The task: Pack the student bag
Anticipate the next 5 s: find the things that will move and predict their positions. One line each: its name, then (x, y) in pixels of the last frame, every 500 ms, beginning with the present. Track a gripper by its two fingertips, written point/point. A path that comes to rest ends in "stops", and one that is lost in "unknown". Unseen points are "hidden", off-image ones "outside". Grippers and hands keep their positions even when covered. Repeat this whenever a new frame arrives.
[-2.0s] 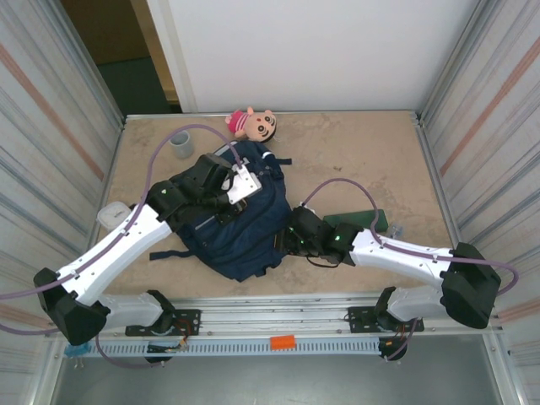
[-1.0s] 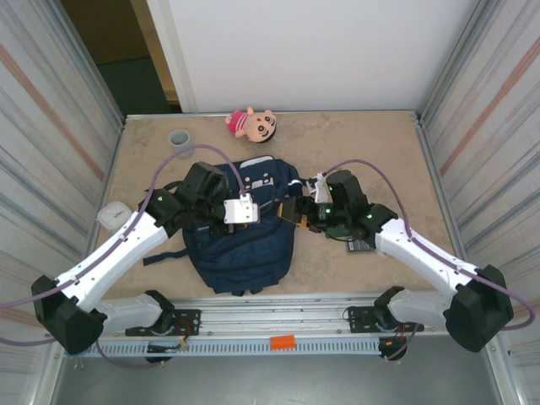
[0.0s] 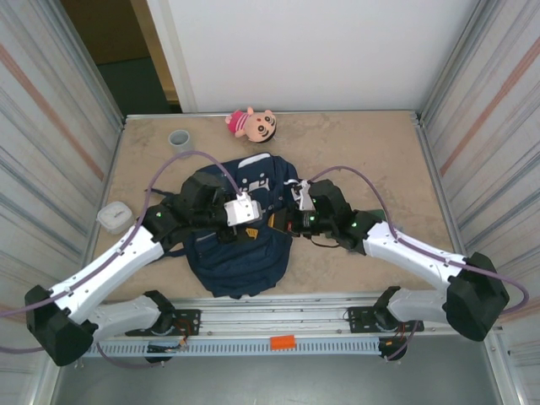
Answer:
left gripper: (256, 216)/(256, 236) (252, 223)/(253, 233) (247, 230)/(247, 233) (247, 235)/(247, 239) (247, 235)/(247, 239) (247, 235)/(247, 238) (248, 234)/(248, 237) (249, 232)/(249, 235) (249, 230)/(249, 233) (255, 224)/(256, 227) (260, 214)/(262, 217)
right gripper: (270, 219)/(270, 224) (287, 216)/(279, 226) (303, 213)/(290, 228) (290, 210)/(284, 232) (281, 206)/(277, 226) (279, 206)/(275, 219) (275, 210)/(274, 213) (275, 213)/(274, 217) (274, 221)/(273, 225) (274, 230)/(273, 234) (271, 232)/(271, 235)

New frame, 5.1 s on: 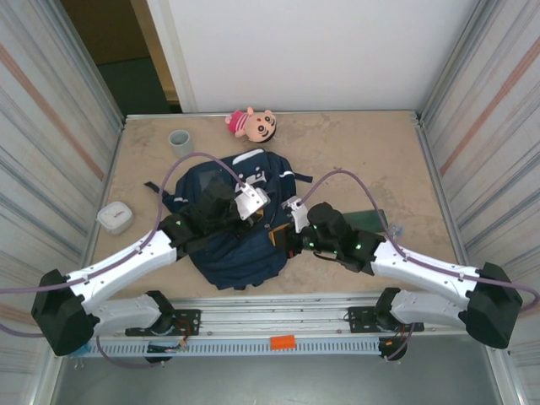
left gripper: (262, 212)/(263, 215) (260, 204)/(262, 207) (261, 198)/(262, 202) (262, 194)/(262, 197) (261, 191)/(261, 195) (258, 186)/(260, 189) (256, 182)/(258, 185) (258, 185)/(259, 188) (258, 201)/(259, 205) (254, 227)/(255, 231) (251, 252)/(251, 257)
right gripper: (270, 232)/(270, 235) (278, 222)/(278, 226) (274, 225)/(274, 229) (270, 229)/(270, 232) (266, 235)/(266, 238) (256, 248)/(256, 251) (255, 235)/(255, 240) (253, 220)/(253, 225) (250, 218)/(250, 222) stops

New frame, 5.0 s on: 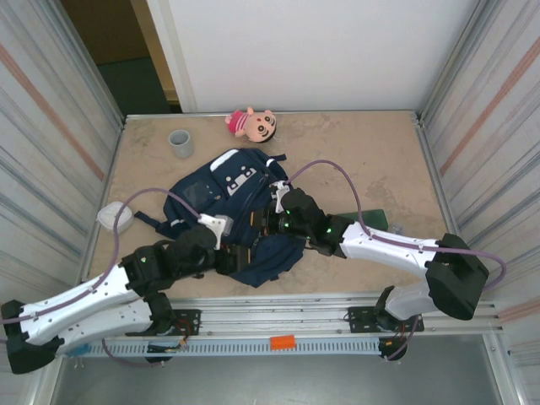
navy blue backpack: (236, 216) (236, 216) (236, 216) (236, 216) (247, 214) (256, 220) stops
left gripper: (251, 252)/(251, 257) (252, 250)/(253, 255) (254, 248)/(255, 252) (252, 248)/(253, 251) (226, 251)/(228, 255) (196, 235)/(197, 239) (215, 225)/(218, 232) (239, 207)/(254, 225) (237, 200)/(261, 225) (233, 219)/(235, 223) (231, 220)/(233, 223)
right gripper: (251, 217)/(251, 220) (251, 216)/(251, 220) (250, 216)/(250, 220) (251, 217)/(251, 220) (262, 197)/(262, 201) (265, 187)/(265, 191) (264, 185)/(264, 189) (261, 184)/(261, 188) (270, 184)/(270, 188) (294, 183)/(294, 189) (298, 230)/(298, 237)

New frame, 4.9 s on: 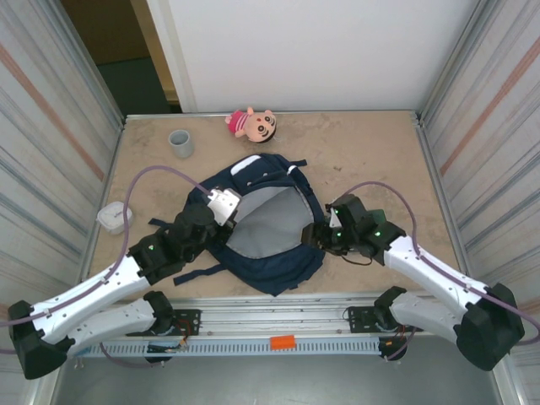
navy blue backpack: (260, 223) (249, 222) stops
dark green pencil case: (355, 223) (355, 223) (355, 223) (354, 219) (352, 216) (348, 212) (349, 212) (350, 212) (351, 211) (340, 176) (301, 201)
left gripper: (233, 219)/(235, 223) (222, 222)/(224, 225) (222, 222)/(224, 225) (221, 221)/(224, 224) (221, 219)/(224, 222) (222, 218)/(224, 221) (222, 217)/(224, 220) (222, 217)/(224, 220) (222, 217)/(224, 220) (221, 214)/(224, 217) (217, 207)/(219, 210)
right gripper: (302, 232)/(302, 239) (283, 223)/(283, 231) (361, 210)/(387, 236) (361, 200)/(384, 225) (359, 190)/(382, 214) (348, 190)/(381, 206) (333, 207)/(376, 213) (333, 211)/(373, 216) (335, 212)/(369, 216) (328, 177)/(331, 184) (303, 186)/(296, 219)

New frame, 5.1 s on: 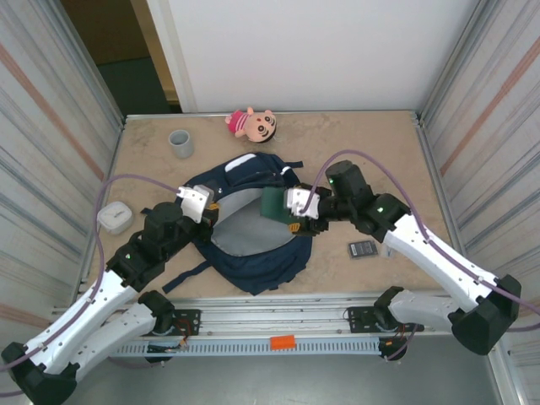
dark green pencil case: (293, 208) (272, 224) (260, 224) (251, 227) stops
clear plastic stationery packet: (391, 240) (391, 240) (391, 240) (391, 240) (391, 240) hidden (391, 240) (390, 240) (390, 240) (389, 239) (379, 226)
left gripper: (216, 205)/(219, 208) (224, 209)/(226, 213) (229, 209)/(231, 213) (230, 209)/(232, 213) (227, 206)/(229, 210) stops
right gripper: (298, 189)/(289, 228) (272, 207)/(278, 239) (258, 207)/(271, 237) (251, 207)/(271, 239) (266, 200)/(278, 237) (321, 195)/(315, 220) (368, 197)/(392, 208) (366, 221)/(404, 236) (371, 223)/(402, 236) (377, 226)/(401, 235) (373, 211)/(389, 220)

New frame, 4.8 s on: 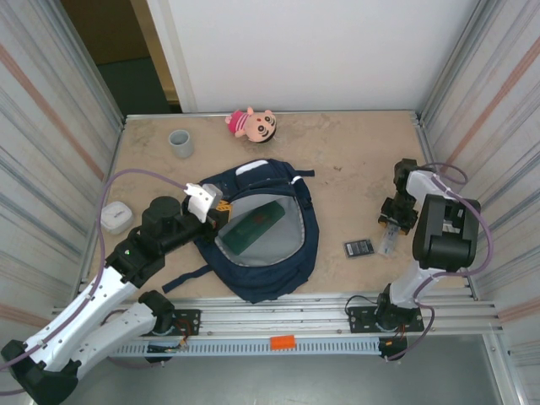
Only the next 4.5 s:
clear plastic stationery packet: (390, 239) (363, 206) (312, 196) hidden hidden hidden hidden hidden hidden hidden
left gripper: (229, 204)/(230, 208) (229, 204)/(230, 208) (229, 204)/(230, 208) (229, 204)/(230, 208) (229, 204)/(231, 208) (230, 204)/(231, 207) (232, 205)/(234, 211) (243, 220)/(241, 234) (253, 235)/(249, 258) (262, 251)/(252, 278)
right gripper: (381, 223)/(402, 232) (361, 194)/(371, 201) (317, 183)/(306, 194) (283, 215)/(282, 228) (253, 239)/(260, 255) (243, 236)/(252, 253) (242, 224)/(252, 244) (265, 215)/(267, 236) (288, 206)/(283, 228) (300, 202)/(291, 225)

